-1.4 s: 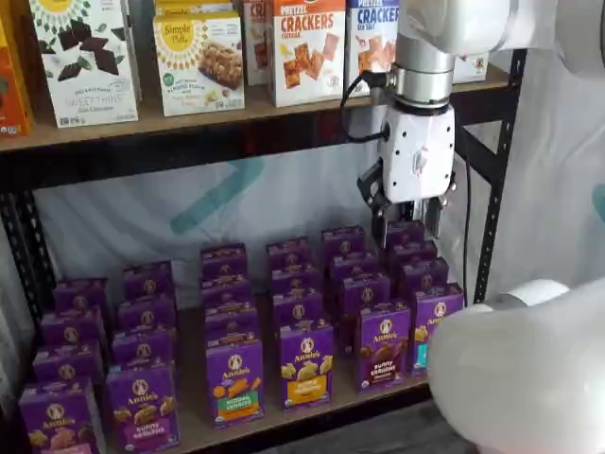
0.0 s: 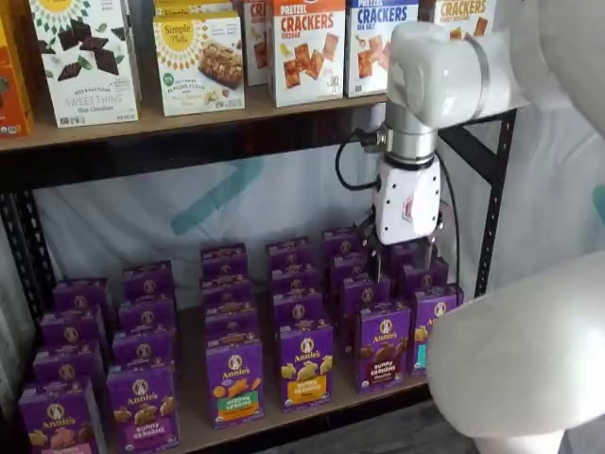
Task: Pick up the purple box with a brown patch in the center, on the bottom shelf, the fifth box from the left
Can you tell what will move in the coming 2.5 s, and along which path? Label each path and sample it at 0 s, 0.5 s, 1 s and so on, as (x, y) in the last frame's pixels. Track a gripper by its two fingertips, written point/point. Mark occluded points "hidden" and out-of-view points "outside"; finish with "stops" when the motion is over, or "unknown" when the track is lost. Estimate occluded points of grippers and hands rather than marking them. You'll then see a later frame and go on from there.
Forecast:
white robot gripper: (375, 282)/(425, 272) (369, 307)/(416, 298) (369, 325)/(413, 316) (366, 332)/(409, 324) (362, 333)/(405, 325) (357, 334)/(400, 325)

